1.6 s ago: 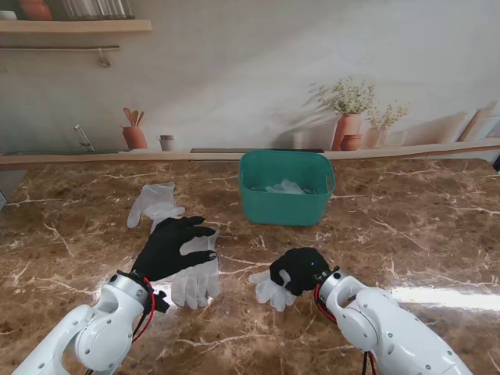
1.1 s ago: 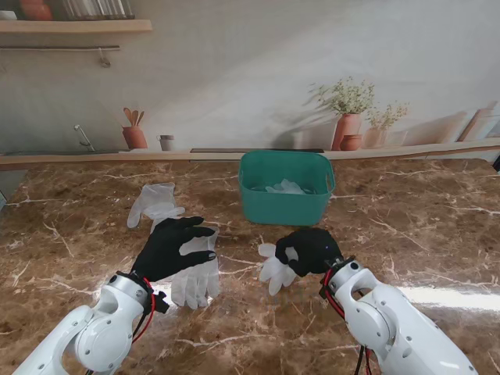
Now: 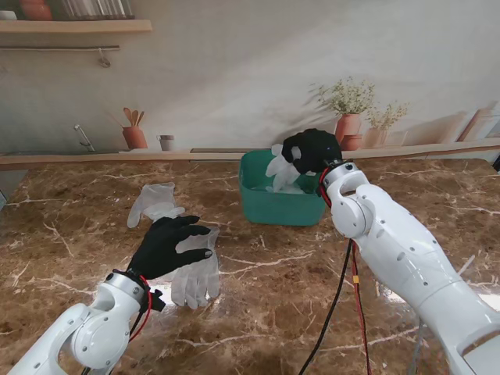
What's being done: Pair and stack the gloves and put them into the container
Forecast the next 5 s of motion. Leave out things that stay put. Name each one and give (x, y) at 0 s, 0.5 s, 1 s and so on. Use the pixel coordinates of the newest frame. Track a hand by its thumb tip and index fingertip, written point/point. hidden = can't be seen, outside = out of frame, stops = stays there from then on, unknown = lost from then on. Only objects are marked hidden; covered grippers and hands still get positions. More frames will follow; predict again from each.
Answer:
folded translucent gloves: (284, 166) (285, 165) (287, 174) (289, 186) stops
left robot hand: (210, 253)/(209, 230) (207, 254)/(205, 231) (205, 253)/(204, 231) (205, 250)/(204, 229) (205, 243)/(205, 223) (198, 233)/(201, 213) (184, 228)/(191, 207) (184, 235)/(188, 216) (184, 238)/(189, 222) (190, 238)/(196, 227) (201, 240)/(203, 229)
right robot hand: (295, 162)/(289, 160) (289, 170)/(287, 156) (288, 175)/(287, 154) (293, 185)/(293, 163) (299, 215)/(303, 191) (302, 243)/(308, 219) (303, 249)/(308, 225) (301, 249)/(306, 226) (299, 249)/(305, 226) (292, 251)/(297, 229) (266, 262)/(271, 228)

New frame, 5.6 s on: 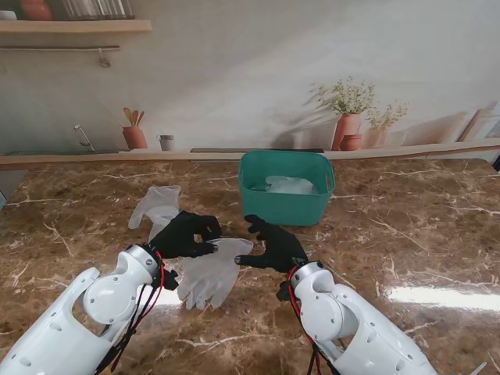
translucent white glove: (211, 271) (228, 270) (239, 292) (249, 320) (257, 315) (265, 303) (272, 291) stops
left robot hand: (216, 248)/(213, 237) (220, 252)/(226, 234) (230, 266)/(234, 250) (242, 282)/(241, 272) (241, 271)/(241, 259) (238, 253)/(239, 239) (233, 236)/(236, 220) (185, 204)/(178, 185) (161, 196)/(148, 180) (158, 197)/(146, 186) (164, 199)/(154, 189)
right robot hand: (236, 259)/(246, 218) (242, 258)/(247, 236) (249, 272)/(253, 256) (257, 290)/(261, 277) (269, 282)/(273, 266) (282, 269)/(287, 248) (295, 256)/(300, 230) stops

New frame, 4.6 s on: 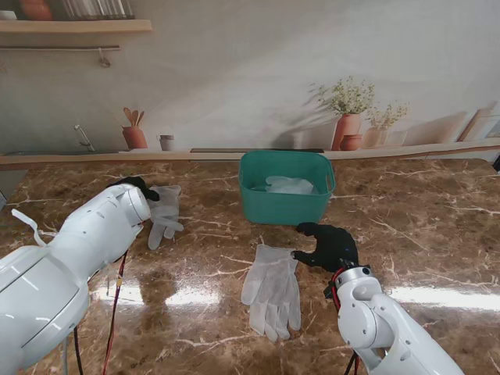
translucent white glove: (157, 214) (160, 214) (163, 225) (164, 228) (166, 230) (170, 226) (182, 221) (198, 228) (218, 237) (234, 244) (247, 255)
left robot hand: (159, 198)/(147, 187) (165, 200)/(156, 190) (168, 208)/(164, 196) (172, 209)/(168, 197) (174, 210)/(173, 198) (179, 203)/(180, 191) (190, 198)/(192, 188) (201, 206)/(202, 195) (219, 216)/(220, 203) (235, 224)/(236, 211) (241, 235)/(243, 222)
right robot hand: (292, 254)/(297, 229) (293, 253)/(297, 228) (294, 255)/(298, 230) (294, 255)/(297, 230) (294, 255)/(296, 230) (293, 255)/(296, 231) (290, 255)/(294, 232) (282, 254)/(287, 228) (269, 262)/(278, 217) (251, 274)/(262, 217) (253, 256)/(260, 231)

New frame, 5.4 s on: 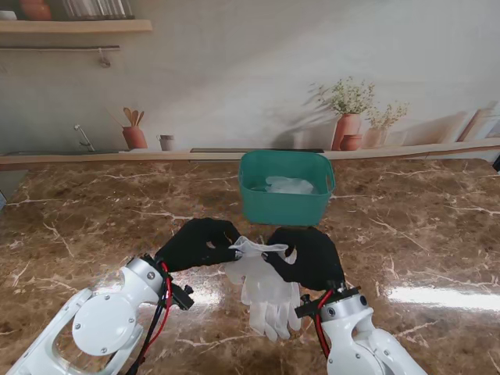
translucent white glove: (272, 291) (272, 291) (272, 291) (272, 291) (272, 291) (272, 291) (272, 291) (272, 291) (272, 292) (274, 280) (276, 276)
translucent white glove: (258, 271) (258, 301) (260, 313) (264, 299) (268, 289) (269, 291) (269, 291) (269, 291) (269, 292) (272, 279) (274, 274)
left robot hand: (241, 255)/(239, 240) (239, 282)/(239, 268) (242, 288)/(243, 275) (251, 266)/(251, 254) (259, 250)/(258, 238) (259, 248)/(262, 235) (239, 251)/(241, 230) (224, 254)/(225, 230) (219, 255)/(218, 232) stops
right robot hand: (263, 255)/(268, 243) (264, 287)/(267, 274) (267, 296)/(270, 283) (273, 273)/(278, 262) (280, 257)/(287, 245) (291, 259)/(299, 244) (279, 259)/(285, 235) (273, 264)/(274, 241) (272, 265)/(268, 248) (277, 248)/(273, 234) (277, 255)/(272, 243)

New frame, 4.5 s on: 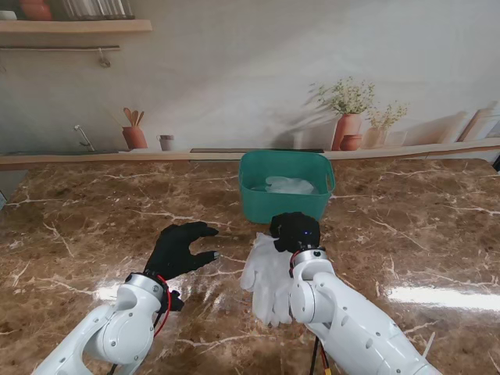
translucent white glove: (274, 280) (276, 276) (276, 279) (276, 280) (276, 280) (276, 282) (279, 282) (281, 278) (283, 276) (279, 275) (277, 260)
translucent white glove: (272, 279) (274, 274) (274, 278) (274, 280) (274, 280) (275, 281) (278, 281) (280, 277) (281, 275) (278, 274) (276, 259)
left robot hand: (218, 255)/(217, 232) (217, 253)/(216, 230) (218, 254)/(217, 231) (217, 254)/(217, 231) (211, 253)/(210, 230) (207, 253)/(207, 230) (208, 254)/(208, 231) (210, 254)/(210, 231) stops
right robot hand: (277, 248)/(273, 234) (277, 255)/(272, 243) (272, 288)/(269, 275) (272, 275)/(263, 267) (272, 279)/(246, 262) (272, 282)/(243, 263) (278, 278)/(259, 265) (287, 275)/(274, 265) (293, 274)/(285, 267) (291, 279)/(284, 273) (289, 267)/(283, 262)

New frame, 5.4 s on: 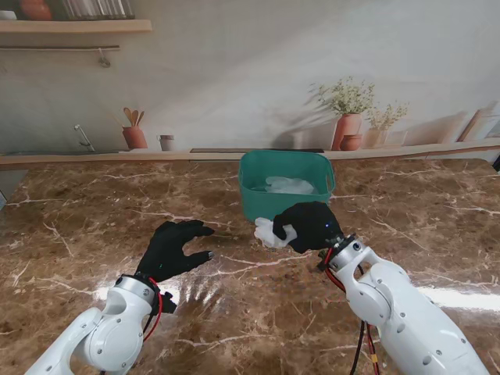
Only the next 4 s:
translucent white glove: (277, 234) (277, 176) (280, 162) (282, 170) (284, 186) stops
translucent white glove: (276, 233) (276, 175) (279, 161) (281, 170) (283, 185) stops
left robot hand: (212, 255)/(213, 231) (211, 253)/(213, 230) (207, 250)/(209, 228) (204, 250)/(204, 228) (205, 250)/(205, 229) (209, 248)/(207, 223) (218, 242)/(214, 211) (223, 239)/(222, 203) (221, 242)/(219, 206)
right robot hand: (290, 243)/(282, 237) (289, 185)/(282, 180) (289, 168)/(283, 162) (288, 173)/(281, 158) (290, 181)/(282, 157) (293, 185)/(288, 156) (297, 207)/(295, 171) (298, 243)/(299, 200) (296, 247)/(298, 204)

